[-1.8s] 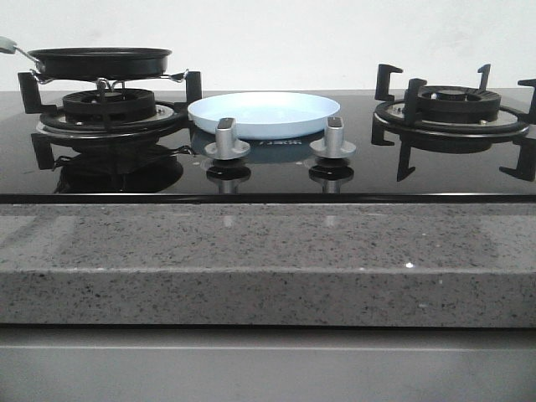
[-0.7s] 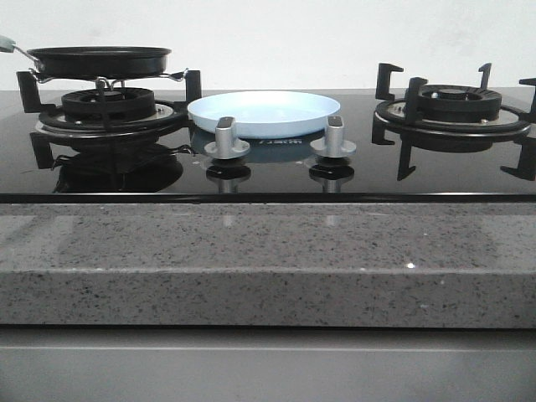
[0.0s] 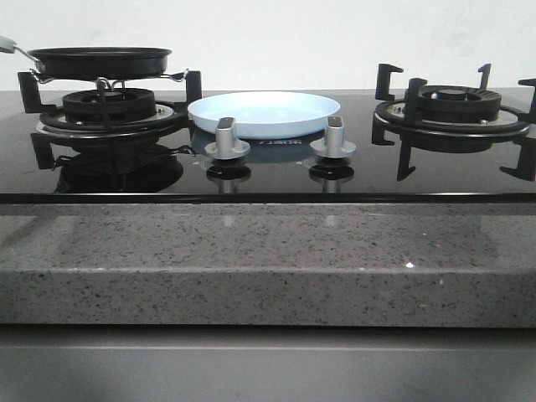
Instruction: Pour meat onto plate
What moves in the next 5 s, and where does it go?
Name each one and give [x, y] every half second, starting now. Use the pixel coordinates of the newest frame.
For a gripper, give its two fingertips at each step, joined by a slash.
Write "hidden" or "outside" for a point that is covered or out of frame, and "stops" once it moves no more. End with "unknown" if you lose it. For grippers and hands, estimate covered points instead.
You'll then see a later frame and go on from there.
light blue plate: [264, 114] [264, 114] [264, 114] [264, 114] [264, 114] [264, 114] [265, 114] [266, 117] [270, 90] [276, 31] [281, 83]
robot's right gripper: outside outside outside outside [373, 18]/[406, 21] [330, 78]/[357, 79] [320, 109]/[345, 110] [320, 109]/[331, 110] [322, 100]/[324, 100] outside [360, 55]/[363, 56]

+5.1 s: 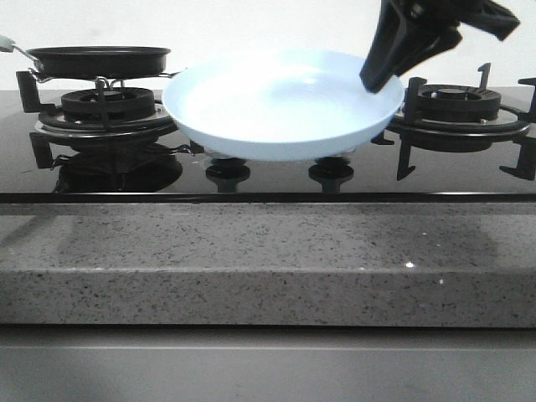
light blue plate: [282, 105] [281, 116] stops
robot's right gripper: [363, 75]/[365, 76] [359, 96]/[361, 96] stops

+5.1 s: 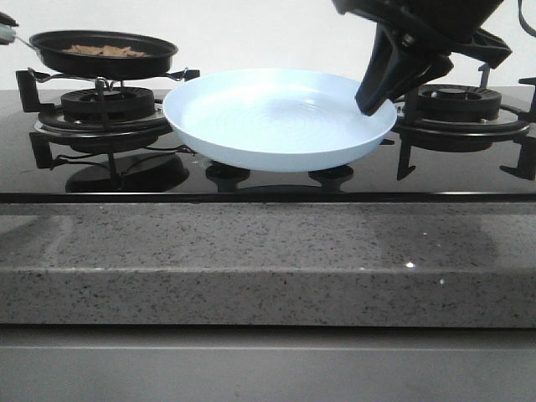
black frying pan: [100, 54] [147, 1] [222, 4] [239, 15] [240, 6] [226, 3] [207, 2] [146, 5] [101, 21] [104, 51] [105, 58]
brown meat pieces: [106, 53] hidden hidden [243, 38] [256, 90] [262, 111] [265, 122] [267, 126] stops

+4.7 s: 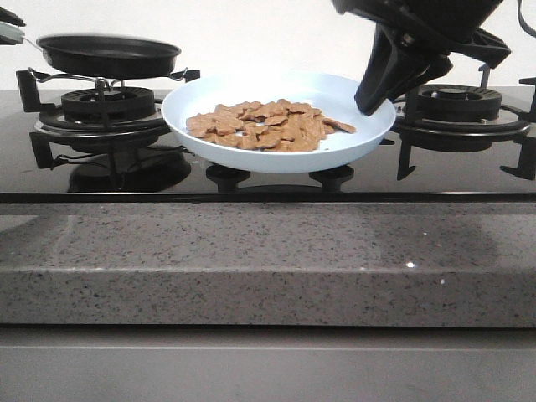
light blue plate: [279, 121] [279, 121] [279, 121] [279, 121] [279, 120] [288, 94] [294, 70] [291, 112] [290, 114] stops
brown meat pieces: [267, 126] [267, 126] [267, 126] [267, 126] [268, 125] [278, 100] [285, 73] [281, 114] [280, 116] stops
robot's right gripper: [358, 97]/[360, 98] [358, 97]/[360, 98] [358, 97]/[360, 98] [358, 97]/[360, 98] [358, 97]/[360, 98] [366, 57]/[368, 58] [358, 56]/[360, 56] [346, 96]/[350, 97] [348, 36]/[374, 44] outside outside

